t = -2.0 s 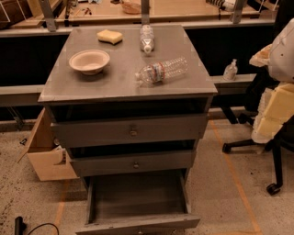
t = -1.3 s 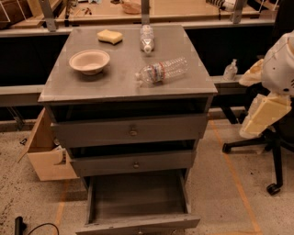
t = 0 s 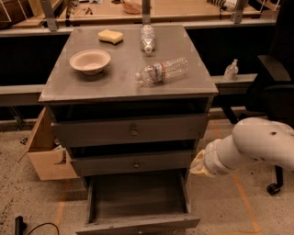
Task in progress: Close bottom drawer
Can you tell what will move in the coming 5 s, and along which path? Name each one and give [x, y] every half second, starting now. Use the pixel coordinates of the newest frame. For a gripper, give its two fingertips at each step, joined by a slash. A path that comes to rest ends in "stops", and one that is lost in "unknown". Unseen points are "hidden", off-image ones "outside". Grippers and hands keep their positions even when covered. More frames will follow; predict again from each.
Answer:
robot gripper: [190, 171]/[194, 173] [190, 168]/[193, 170] [183, 179]/[187, 181] [174, 208]/[177, 211] [171, 219]/[174, 221] [171, 222]/[173, 224] [170, 224]/[172, 226] [170, 226]/[172, 229] [169, 228]/[170, 230] [168, 230]/[168, 233] [168, 231]/[168, 233]

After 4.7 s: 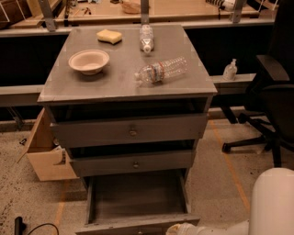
robot gripper: [167, 231]/[168, 233] [168, 230]/[167, 233] [168, 230]/[167, 233] [168, 229]/[167, 232] [167, 227]/[166, 230] [167, 227]/[166, 229] [167, 226]/[166, 229] [167, 225]/[166, 227] [167, 224]/[166, 227] stops

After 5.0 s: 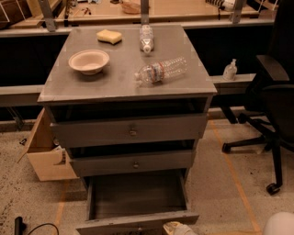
robot gripper: [165, 224]/[164, 227] [164, 224]/[163, 227] [163, 224]/[161, 227] [162, 224]/[160, 227] [161, 224]/[159, 227] [160, 224]/[158, 227] [159, 224]/[158, 226] [158, 223]/[156, 226] [156, 222]/[155, 224] stops

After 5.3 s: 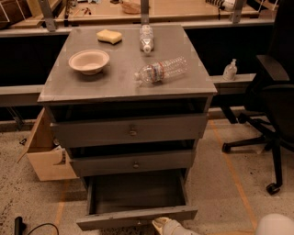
gray wooden drawer: [137, 199] [137, 199] [137, 198] [137, 197] [137, 196] [137, 195] [137, 194] [136, 191] [136, 190] stops
robot gripper: [154, 220]/[153, 223] [152, 218]/[151, 221] [151, 217]/[149, 219] [150, 215]/[148, 218] [149, 214]/[147, 216] [148, 212]/[146, 214] [148, 209]/[146, 212] [147, 204]/[144, 207] [146, 203]/[143, 206] [146, 201]/[144, 204] [147, 200]/[144, 202]

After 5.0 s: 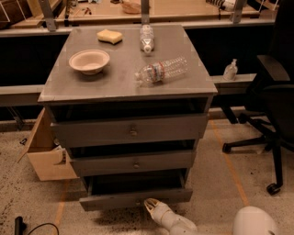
gray wooden drawer: [136, 189] [136, 187] [136, 186] [136, 186] [136, 186] [136, 185] [136, 185] stops
robot gripper: [147, 200]/[144, 202] [146, 196]/[144, 199] [146, 195]/[144, 197] [146, 195]/[143, 197] [146, 194]/[144, 196] [146, 193]/[143, 195] [146, 192]/[144, 194] [146, 191]/[144, 193] stops

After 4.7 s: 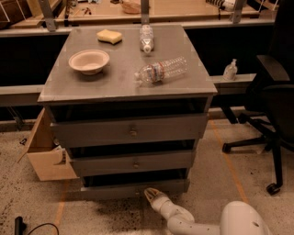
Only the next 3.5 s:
robot gripper: [147, 189]/[144, 191] [147, 188]/[145, 190] [147, 187]/[145, 189] [146, 186]/[144, 189] [146, 186]/[144, 188] [147, 187]/[144, 190] [148, 194]/[146, 197] [149, 200]/[147, 202]

